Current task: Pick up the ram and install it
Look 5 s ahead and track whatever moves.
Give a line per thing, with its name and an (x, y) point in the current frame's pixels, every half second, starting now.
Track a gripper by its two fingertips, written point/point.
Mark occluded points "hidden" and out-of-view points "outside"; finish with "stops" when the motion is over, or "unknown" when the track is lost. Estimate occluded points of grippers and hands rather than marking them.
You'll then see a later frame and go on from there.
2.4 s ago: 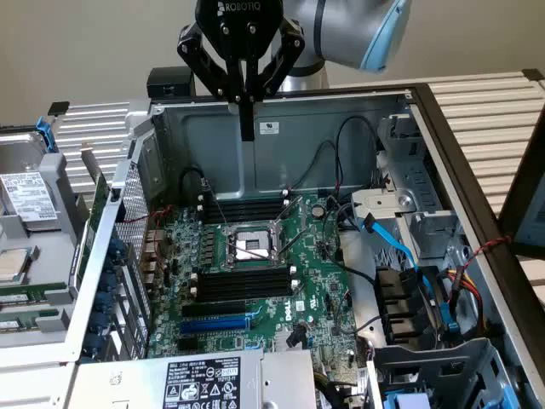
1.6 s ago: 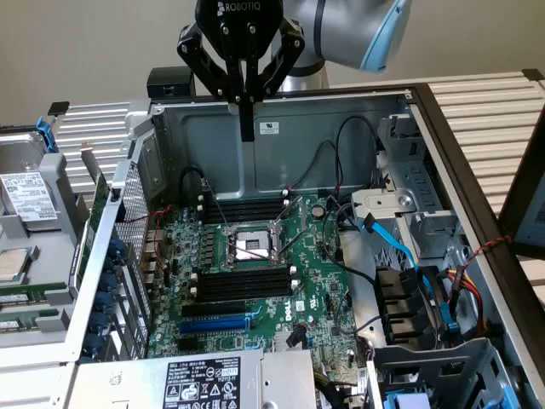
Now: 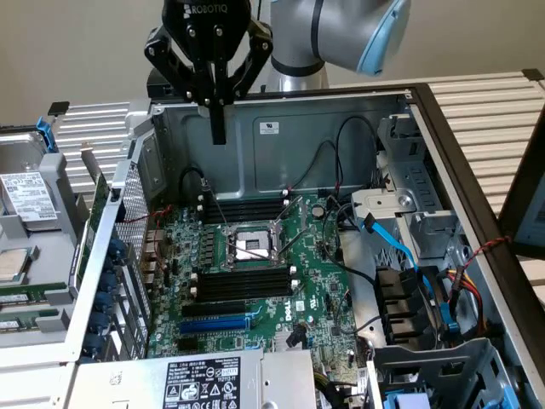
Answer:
black Robotiq gripper: (216, 144)/(223, 144) (196, 146)/(203, 146) (176, 148)/(183, 148) (155, 150)/(162, 150) (134, 154)/(140, 154) (112, 159)/(119, 159) (91, 165)/(98, 165) (71, 169)/(77, 169) (54, 172)/(59, 172) (37, 174)/(41, 174) (20, 177)/(23, 176)

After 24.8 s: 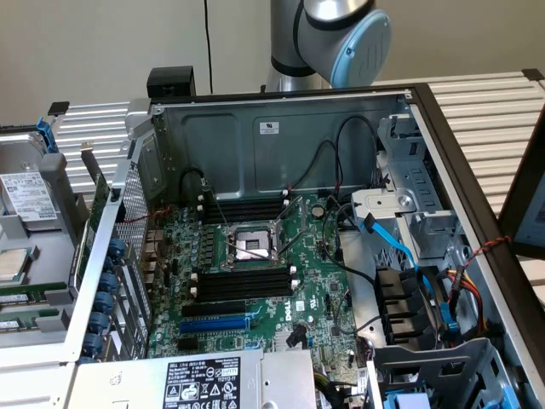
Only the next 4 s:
black Robotiq gripper: outside outside outside outside outside (0, 258)/(2, 255) (0, 266)/(6, 263) (0, 272)/(10, 269) (0, 275)/(12, 273)

